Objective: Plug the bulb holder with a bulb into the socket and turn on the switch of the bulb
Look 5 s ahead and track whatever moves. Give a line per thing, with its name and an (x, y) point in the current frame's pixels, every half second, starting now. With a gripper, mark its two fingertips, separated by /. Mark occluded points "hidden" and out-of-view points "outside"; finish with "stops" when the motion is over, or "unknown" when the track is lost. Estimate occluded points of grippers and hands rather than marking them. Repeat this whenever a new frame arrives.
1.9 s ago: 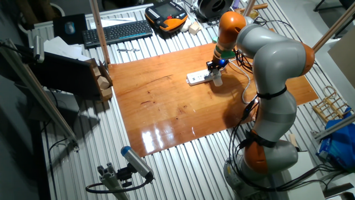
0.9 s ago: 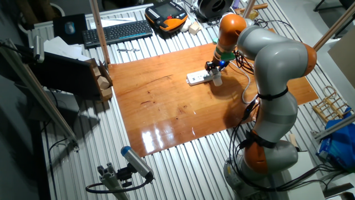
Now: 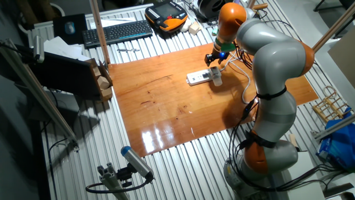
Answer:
gripper: (207, 66)/(217, 64) (209, 65)/(216, 63) (211, 65)/(213, 64) (212, 64)/(212, 64) (211, 65)/(211, 65) (210, 67)/(210, 67) (210, 68)/(210, 68) stops

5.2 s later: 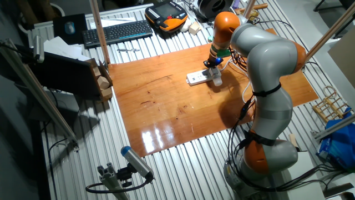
gripper: (209, 70)/(209, 70) (209, 70)/(209, 70) (209, 70)/(209, 70) (209, 70)/(209, 70) (210, 66)/(210, 66) (212, 61)/(212, 61) (214, 63)/(214, 63) stops

